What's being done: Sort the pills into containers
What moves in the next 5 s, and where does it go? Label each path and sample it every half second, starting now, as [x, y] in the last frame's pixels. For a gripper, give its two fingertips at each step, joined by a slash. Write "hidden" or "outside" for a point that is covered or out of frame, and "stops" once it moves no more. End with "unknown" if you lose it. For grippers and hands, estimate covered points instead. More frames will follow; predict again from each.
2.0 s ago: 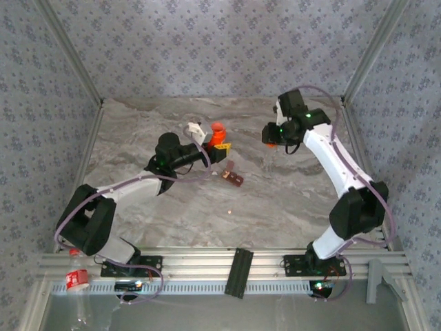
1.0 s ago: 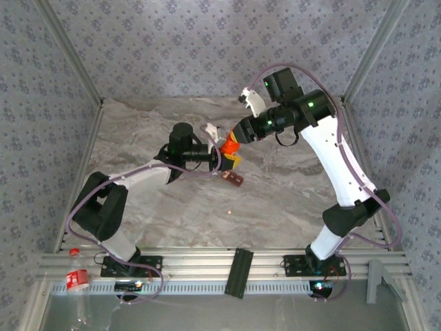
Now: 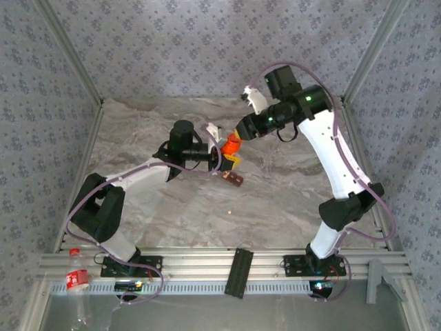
orange pill bottle: [229, 148] [228, 144] [228, 142] [229, 142] [229, 137] [229, 132] [230, 130] [230, 129] [231, 129] [231, 128] [234, 126]
orange bottle cap: [238, 135] [272, 151] [279, 173] stops
robot's left gripper: [239, 149]/[240, 160] [236, 145]/[239, 156] [236, 143]/[239, 155] [237, 143]/[240, 155] [237, 139]/[241, 150] [239, 133]/[243, 144] [240, 134]/[244, 144] [241, 132]/[245, 143] stops
robot's right gripper: [239, 134]/[248, 130] [269, 156]/[280, 155] [274, 172]/[284, 172] [270, 173]/[287, 173] [266, 136]/[285, 137] [236, 133]/[253, 129] [228, 131]/[243, 125] [223, 130]/[235, 124] [225, 128]/[233, 124] [225, 128]/[233, 124] [228, 126]/[236, 123]

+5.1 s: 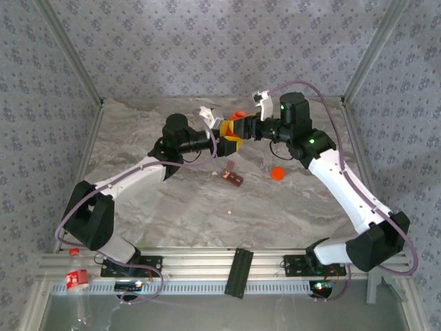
orange pill bottle: [235, 126] [235, 125] [236, 125] [236, 125] [234, 125] [233, 123] [232, 122] [232, 121] [233, 127] [235, 137] [237, 143]
robot's left gripper: [237, 128]/[243, 140] [238, 127]/[243, 139] [242, 130]/[246, 141] [242, 130]/[247, 140] [241, 129]/[246, 139] [237, 126]/[242, 136] [236, 126]/[241, 136] [236, 125]/[241, 135] [236, 125]/[241, 135] [239, 138]/[243, 149] [240, 152]/[244, 163]
robot's right gripper: [231, 123]/[240, 120] [233, 122]/[241, 120] [231, 123]/[240, 121] [232, 123]/[240, 121] [254, 111]/[269, 111] [274, 137]/[290, 143] [270, 168]/[287, 169] [271, 172]/[285, 173] [273, 172]/[283, 173] [269, 120]/[280, 121] [254, 132]/[264, 131]

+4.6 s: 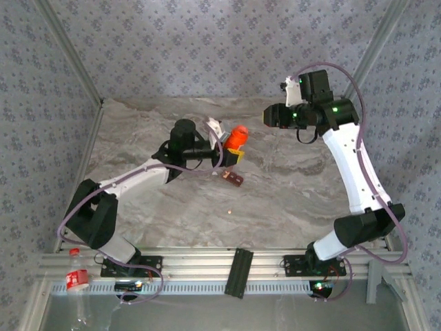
orange pill bottle: [236, 139] [237, 144] [239, 149] [240, 152] [240, 153] [239, 154] [239, 155] [238, 156] [238, 153] [238, 148] [239, 136]
orange bottle cap: hidden hidden hidden [247, 141] [247, 143] [245, 146] [245, 147] [245, 148] [244, 146] [243, 141] [242, 128]
robot's left gripper: [239, 142]/[244, 153] [241, 154]/[244, 165] [242, 150]/[246, 162] [242, 152]/[245, 164] [242, 152]/[245, 164] [241, 152]/[243, 165] [240, 155]/[243, 167] [240, 154]/[243, 166] [240, 152]/[243, 163] [241, 145]/[246, 157] [242, 138]/[247, 149]
robot's right gripper: [266, 118]/[276, 119] [253, 131]/[263, 130] [252, 134]/[261, 132] [245, 140]/[254, 137] [246, 143]/[254, 140] [245, 145]/[253, 142] [245, 148]/[253, 145] [243, 148]/[250, 145] [239, 147]/[250, 143] [239, 141]/[254, 136] [250, 121]/[267, 117]

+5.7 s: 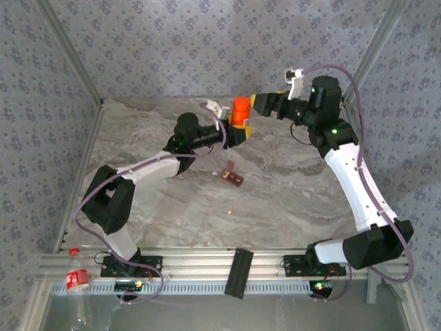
robot's left gripper: [246, 121]/[251, 128] [249, 124]/[253, 131] [249, 125]/[253, 132] [249, 126]/[253, 133] [248, 126]/[253, 133] [246, 124]/[251, 131] [245, 119]/[251, 126] [245, 126]/[249, 134] stops
robot's right gripper: [252, 97]/[266, 96] [244, 100]/[255, 97] [242, 104]/[253, 101] [242, 107]/[251, 105] [242, 107]/[249, 105] [239, 106]/[248, 105] [242, 104]/[258, 106] [255, 102]/[268, 97] [243, 110]/[252, 106] [242, 112]/[248, 108] [239, 112]/[246, 109]

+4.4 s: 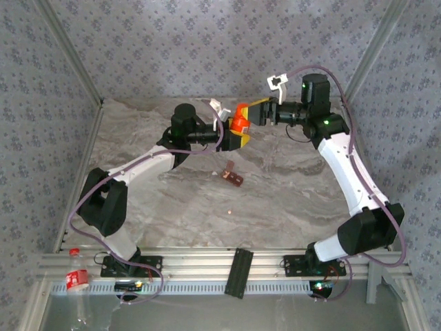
orange pill bottle: [240, 121] [238, 120] [237, 119] [234, 115] [237, 114] [238, 119] [238, 117] [236, 116] [236, 116] [237, 117] [237, 119]
orange bottle cap: [244, 110] [241, 109] [240, 109] [236, 105] [240, 104] [240, 108] [240, 107] [238, 106] [238, 105] [240, 106] [240, 109]
robot's left gripper: [247, 129]/[249, 137] [246, 127]/[249, 135] [241, 127]/[248, 134] [239, 121]/[247, 128] [243, 121]/[246, 130] [244, 126]/[247, 135] [243, 124]/[247, 132] [240, 122]/[247, 129] [237, 120]/[247, 128] [238, 118]/[246, 127] [243, 125]/[248, 135]
robot's right gripper: [242, 111]/[250, 107] [241, 111]/[247, 109] [236, 111]/[245, 111] [247, 109]/[263, 109] [248, 105]/[260, 101] [239, 109]/[248, 104] [239, 108]/[245, 105] [234, 105]/[241, 103] [233, 105]/[243, 103] [249, 104]/[262, 100] [242, 110]/[251, 104]

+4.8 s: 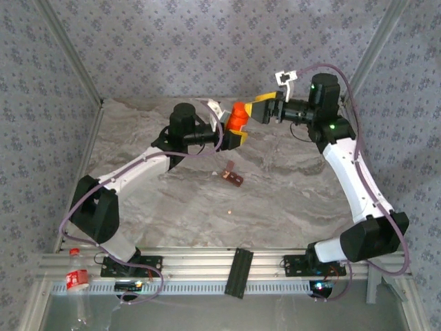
orange bottle cap: [240, 109] [240, 109] [239, 108] [234, 106] [235, 108] [236, 109] [237, 110] [237, 109] [236, 108] [235, 105] [233, 102]
robot's left gripper: [242, 125]/[247, 134] [244, 127]/[248, 137] [242, 124]/[247, 133] [236, 120]/[244, 127] [235, 117]/[243, 126] [239, 124]/[242, 135] [240, 126]/[242, 138] [240, 126]/[242, 138] [240, 123]/[243, 134] [238, 121]/[243, 131] [237, 116]/[244, 125]
robot's right gripper: [246, 106]/[256, 100] [241, 112]/[247, 107] [238, 110]/[243, 107] [230, 105]/[238, 103] [249, 106]/[262, 101] [244, 111]/[251, 103] [235, 117]/[242, 108] [234, 116]/[239, 110] [235, 113]/[240, 107] [231, 111]/[239, 105] [235, 109]/[248, 103]

